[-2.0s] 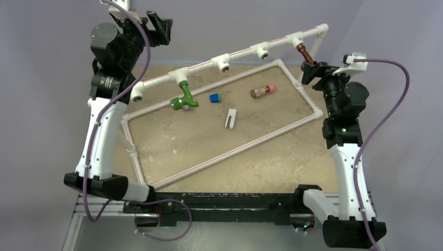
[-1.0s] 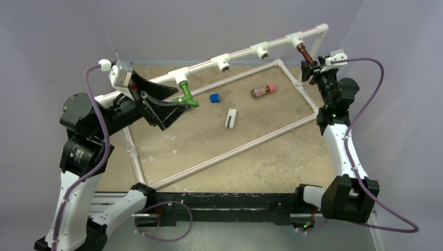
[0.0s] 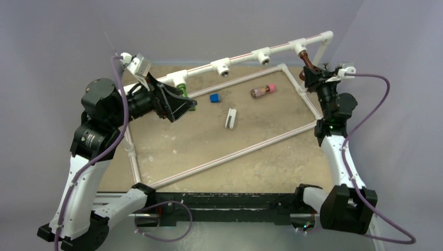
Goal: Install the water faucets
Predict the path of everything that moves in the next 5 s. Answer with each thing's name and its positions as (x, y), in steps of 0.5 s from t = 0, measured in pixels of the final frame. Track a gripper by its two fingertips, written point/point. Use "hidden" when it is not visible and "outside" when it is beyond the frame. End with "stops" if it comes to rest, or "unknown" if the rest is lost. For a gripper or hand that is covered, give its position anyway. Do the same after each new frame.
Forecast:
white pipe frame: (212, 109) (203, 114) (204, 113) (205, 111) stops
brown faucet: (308, 66) (298, 77) (297, 79) stops
green faucet: (182, 101) (164, 105) (161, 101) (159, 96) (158, 94) hidden hidden hidden hidden (155, 92) (155, 92)
robot's left gripper: (183, 91)/(195, 100) (181, 86)/(196, 90) (191, 78)/(204, 79) (193, 78)/(206, 80) (191, 83)/(201, 88) (196, 89)/(203, 96) (195, 89)/(202, 96) (192, 89)/(200, 97) (197, 95)/(205, 105) (199, 98)/(207, 110) (199, 97)/(208, 109)
robot's right gripper: (305, 67)/(309, 66) (298, 77)/(301, 78) (297, 82)/(301, 82) (298, 82)/(301, 83) (298, 81)/(298, 83) (295, 78)/(291, 81) (291, 85)/(285, 95) (291, 91)/(306, 94) (286, 94)/(308, 86) (292, 97)/(313, 84) (297, 86)/(315, 75)

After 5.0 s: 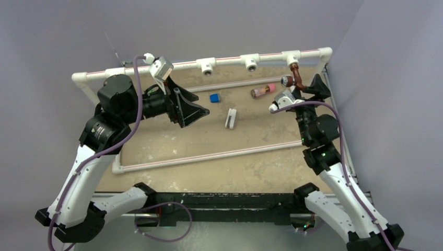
white pipe frame: (204, 109) (204, 109) (202, 110) (198, 110) (195, 110) (196, 115) stops
brown faucet: (294, 78) (293, 76) (295, 79) (294, 80) (292, 83) (293, 91) stops
robot's right gripper: (296, 86)/(314, 75) (296, 81)/(300, 78) (293, 85)/(297, 84) (286, 83)/(288, 84) (285, 85)/(283, 86) (288, 97)/(280, 98) (288, 102)/(280, 107) (290, 102)/(299, 109) (278, 101)/(296, 98) (289, 87)/(312, 80) (280, 100)/(300, 85)

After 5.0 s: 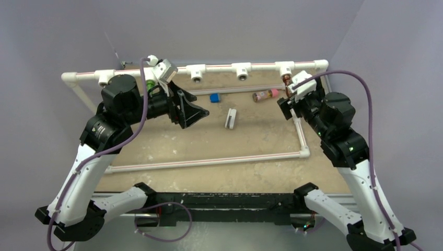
white pipe frame: (196, 115) (196, 115) (196, 115) (196, 115) (196, 115) (193, 112) (190, 106) (194, 103) stops
brown faucet: (293, 91) (293, 91) (293, 91) (293, 91) (291, 91) (284, 86) (279, 74) (284, 69) stops
green faucet: (148, 95) (148, 95) (148, 95) (148, 95) (148, 95) (146, 93) (146, 88) (153, 85) stops
robot's right gripper: (281, 99)/(301, 85) (283, 104)/(301, 87) (286, 95)/(301, 82) (288, 89)/(295, 83) (285, 90)/(290, 88) (276, 85)/(280, 85) (278, 71)/(279, 73) (286, 64)/(284, 66) (291, 59)/(278, 69) (291, 69)/(287, 81) (295, 78)/(313, 82)

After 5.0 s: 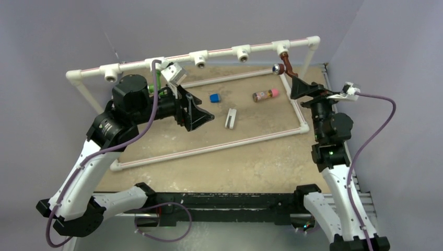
green faucet: (154, 85) (154, 85) (154, 85) (153, 84) (153, 84) (150, 85) (145, 86) stops
robot's right gripper: (295, 77)/(311, 82) (283, 85)/(308, 75) (282, 85)/(300, 71) (281, 71)/(294, 62) (284, 66)/(287, 65) (281, 67)/(286, 67) (278, 69)/(279, 72) (280, 74)/(277, 77) (278, 85)/(275, 93) (278, 87)/(292, 93) (278, 97)/(301, 87)

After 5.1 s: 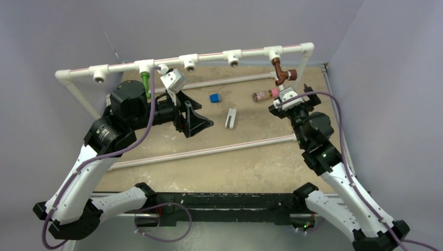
brown faucet: (283, 72) (283, 72) (283, 72) (282, 72) (280, 73) (276, 78) stops
robot's right gripper: (280, 97)/(302, 85) (281, 84)/(297, 72) (275, 74)/(283, 66) (279, 72)/(282, 71) (274, 71)/(279, 71) (275, 75)/(277, 77) (277, 79)/(276, 81) (281, 79)/(275, 88) (274, 97)/(282, 104) (272, 97)/(292, 96) (275, 94)/(295, 82)

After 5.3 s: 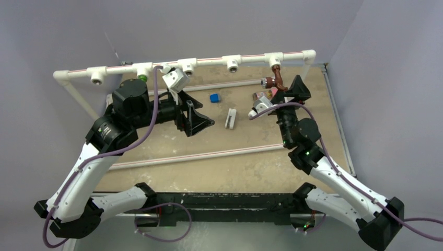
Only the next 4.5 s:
robot's right gripper: (278, 88)/(294, 76) (271, 84)/(280, 74) (276, 79)/(279, 77) (271, 79)/(277, 79) (274, 77)/(275, 80) (276, 77)/(274, 80) (278, 80)/(273, 89) (271, 91)/(280, 98) (274, 95)/(294, 91) (273, 89)/(293, 78)

